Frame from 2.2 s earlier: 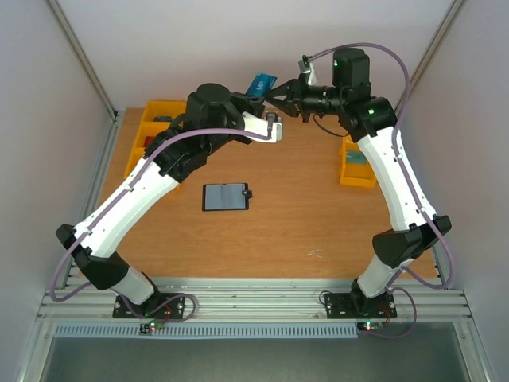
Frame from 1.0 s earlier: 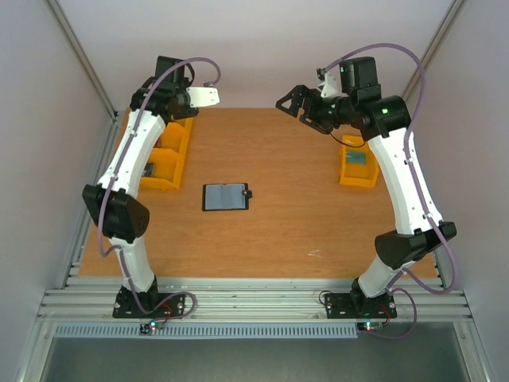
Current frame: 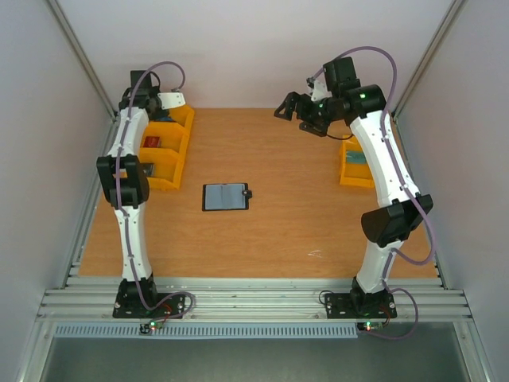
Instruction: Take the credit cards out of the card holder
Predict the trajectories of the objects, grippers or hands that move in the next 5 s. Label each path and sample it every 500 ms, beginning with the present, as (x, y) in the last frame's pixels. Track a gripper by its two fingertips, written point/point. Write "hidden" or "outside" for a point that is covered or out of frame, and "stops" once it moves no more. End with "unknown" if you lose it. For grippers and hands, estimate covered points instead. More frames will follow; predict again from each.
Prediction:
robot's left gripper: (163, 102)/(163, 102) (164, 110)/(164, 110) (161, 114)/(161, 114) (159, 103)/(162, 116) (155, 86)/(160, 103) (141, 71)/(152, 90) (144, 115)/(168, 123) (173, 193)/(190, 189) (177, 202)/(193, 194) (186, 204)/(202, 196) (201, 209)/(215, 203)
robot's right gripper: (276, 120)/(301, 121) (275, 120)/(300, 122) (275, 120)/(299, 123) (275, 121)/(299, 122) (275, 123)/(299, 124) (278, 125)/(301, 125) (242, 167)/(264, 155) (227, 201)/(248, 183) (220, 205)/(240, 189) (231, 208)/(249, 190) (239, 204)/(252, 193)

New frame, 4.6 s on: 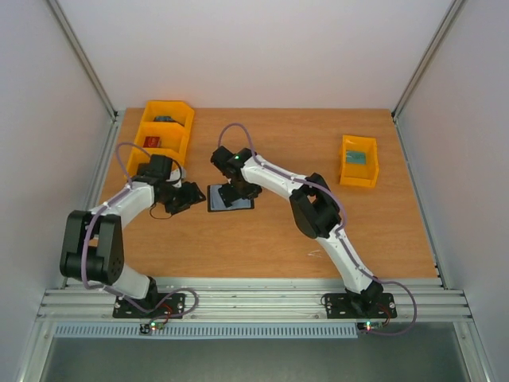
black card holder with clear sleeves: (231, 197) (233, 197) (235, 195) (235, 196) (235, 197) (234, 199) (234, 200) (235, 199) (230, 191) (224, 173) (223, 146)
robot's left gripper: (189, 206)/(205, 198) (207, 205)/(219, 200) (220, 198)/(226, 195) (223, 197)/(224, 196) (221, 199)/(222, 198) (220, 201)/(221, 200) (218, 201)/(224, 199) (219, 200)/(222, 199) (217, 194)/(218, 194) (214, 167)/(216, 168) (212, 145)/(214, 146)
robot's right gripper: (234, 207)/(250, 192) (240, 203)/(252, 194) (239, 200)/(250, 194) (237, 201)/(251, 196) (229, 187)/(246, 179) (219, 196)/(233, 194) (226, 198)/(232, 198) (231, 197)/(237, 197) (260, 198)/(270, 197) (260, 163)/(271, 157) (238, 148)/(246, 143)

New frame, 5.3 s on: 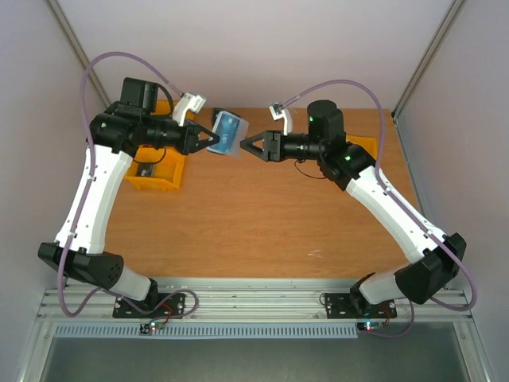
black card holder with clear sleeves: (229, 133) (236, 136) (238, 142) (240, 149) (239, 149) (238, 148) (237, 149) (243, 155) (243, 156) (231, 152) (231, 176)
blue VIP credit card: (226, 133) (230, 135) (230, 140) (234, 148) (233, 149) (231, 148) (232, 149) (237, 155) (241, 159) (260, 161) (281, 157)
robot's left gripper: (217, 138)/(218, 139) (223, 141)/(223, 142) (220, 145)/(222, 146) (224, 151)/(224, 152) (223, 152)/(223, 153) (222, 152)/(223, 153) (222, 152)/(222, 153) (226, 156)/(226, 157) (227, 157)/(227, 158) (223, 154)/(224, 154) (226, 177)/(226, 177)
robot's right gripper: (241, 147)/(246, 142) (238, 142)/(240, 138) (232, 146)/(232, 146) (240, 159)/(240, 156) (244, 160)/(245, 156) (240, 157)/(241, 154) (236, 156)/(236, 156) (242, 161)/(242, 161) (247, 163)/(247, 163) (265, 167)/(265, 167) (285, 163)/(285, 163)

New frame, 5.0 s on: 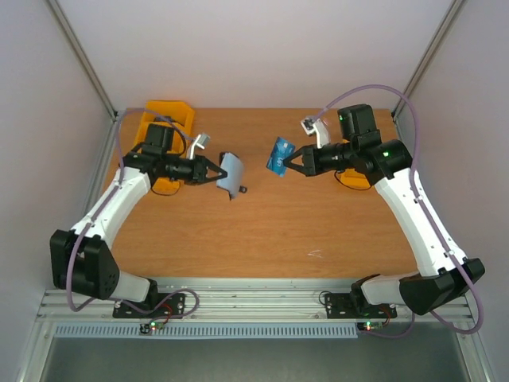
black card holder with clear sleeves: (231, 175) (235, 190) (239, 204) stops
blue VIP credit card: (281, 157) (282, 162) (284, 166) (267, 178) (249, 190) (242, 197) (240, 196) (230, 137) (231, 127) (243, 127) (268, 132)
robot's left gripper: (225, 175)/(226, 174) (232, 190)/(232, 190) (217, 204)/(230, 196) (213, 156)/(226, 159) (224, 174)/(226, 197) (232, 189)/(233, 192) (232, 188)/(232, 189) (214, 132)/(214, 132) (210, 124)/(210, 124) (207, 135)/(216, 152) (207, 134)/(220, 176)
robot's right gripper: (285, 163)/(285, 163) (287, 166)/(287, 166) (288, 172)/(288, 172) (282, 182)/(282, 182) (258, 194)/(258, 194) (247, 199)/(247, 199) (247, 197)/(247, 197) (252, 183)/(262, 152) (227, 152)/(232, 129) (247, 130)/(247, 130) (269, 141)/(269, 141)

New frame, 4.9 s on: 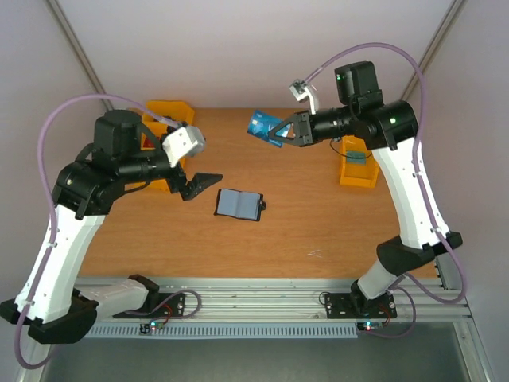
blue VIP credit card: (268, 128) (268, 148) (266, 154) (252, 165) (244, 168) (227, 156) hidden hidden (166, 118) stops
robot's left gripper: (203, 139)/(220, 175) (237, 129)/(234, 156) (240, 156)/(236, 163) (239, 159)/(237, 162) (236, 163)/(236, 163) (219, 147)/(219, 147) (179, 130)/(179, 130) (159, 111)/(159, 111) (156, 104)/(156, 104) (151, 104)/(151, 104) (149, 109)/(149, 110)
robot's right gripper: (270, 135)/(270, 135) (271, 154)/(271, 154) (268, 161)/(268, 161) (256, 174)/(256, 174) (251, 174)/(254, 166) (281, 150)/(304, 132) (287, 134)/(311, 122) (293, 126)/(315, 120) stops

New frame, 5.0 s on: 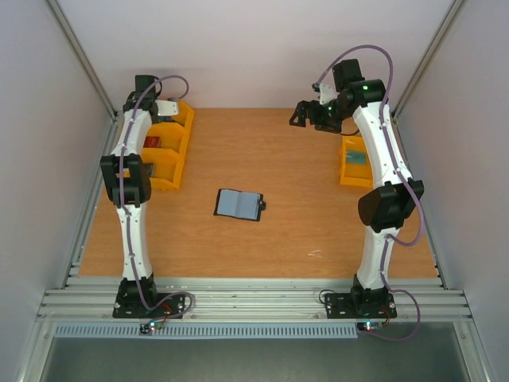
robot's left gripper: (149, 110)/(149, 110) (152, 113)/(152, 113) (151, 108)/(153, 118) (140, 88)/(148, 108) (130, 81)/(150, 104) (174, 174)/(198, 180) (197, 199)/(213, 190) (213, 212)/(229, 202) (221, 207)/(226, 205) (223, 207)/(224, 206) (219, 209)/(227, 204)
robot's right gripper: (292, 128)/(315, 123) (291, 128)/(314, 123) (291, 128)/(314, 123) (293, 129)/(316, 124) (291, 134)/(312, 127) (244, 186)/(261, 179) (242, 204)/(256, 201) (242, 210)/(253, 208) (230, 204)/(238, 204) (221, 194)/(230, 195) (224, 197)/(231, 195)

